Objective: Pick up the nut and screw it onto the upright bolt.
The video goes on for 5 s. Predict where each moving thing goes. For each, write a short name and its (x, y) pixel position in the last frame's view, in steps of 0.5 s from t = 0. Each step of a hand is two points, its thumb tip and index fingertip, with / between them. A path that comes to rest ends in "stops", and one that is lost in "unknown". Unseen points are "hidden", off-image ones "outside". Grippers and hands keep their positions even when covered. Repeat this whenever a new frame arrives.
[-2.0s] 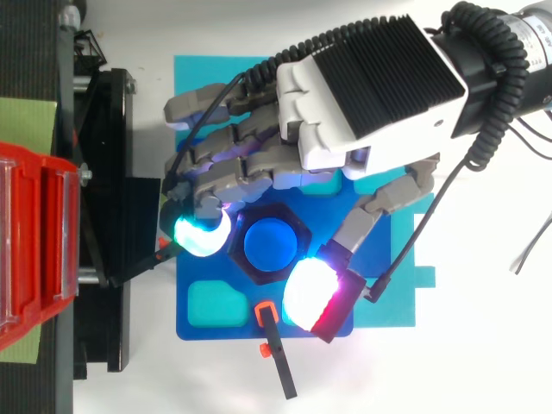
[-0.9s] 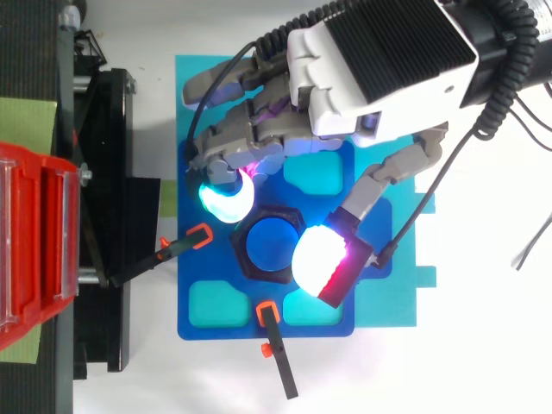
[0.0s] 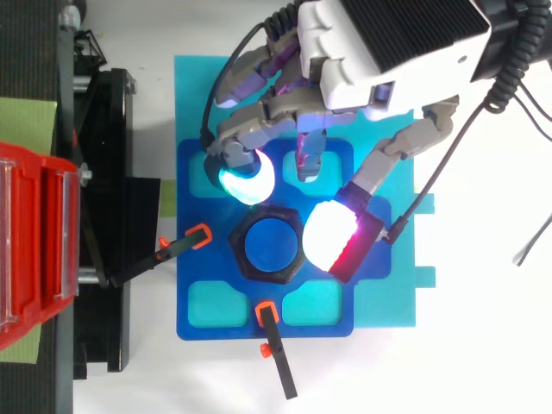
five-fingered robot hand: (325, 243)/(251, 186) (332, 262)/(239, 210) (340, 280)/(226, 233) (347, 298)/(214, 257) (343, 292)/(207, 251) (337, 276)/(204, 237) (332, 263)/(205, 226) (331, 258)/(207, 222) (332, 252)/(211, 216) (332, 250)/(219, 210) (332, 252)/(229, 206)

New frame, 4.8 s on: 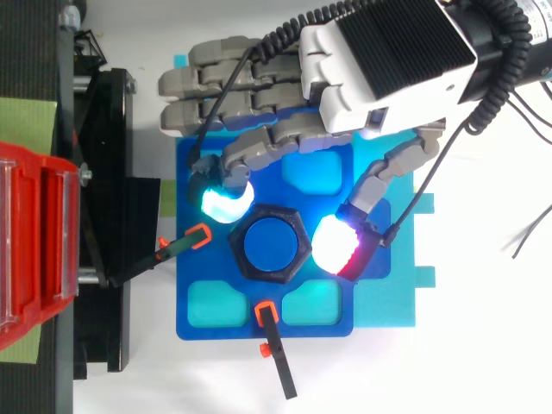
five-fingered robot hand: (332, 250)/(229, 206) (331, 254)/(229, 207) (330, 260)/(228, 209) (330, 263)/(224, 211) (331, 264)/(219, 214) (332, 266)/(214, 216) (332, 267)/(210, 221) (336, 268)/(205, 225) (344, 271)/(199, 227) (387, 261)/(218, 191) outside

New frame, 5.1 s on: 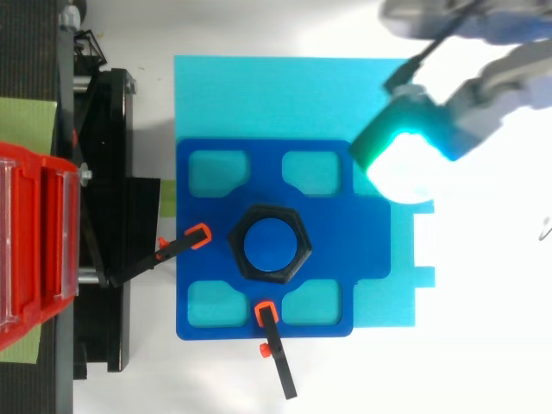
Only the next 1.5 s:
robot's hand: (498, 147) outside outside outside

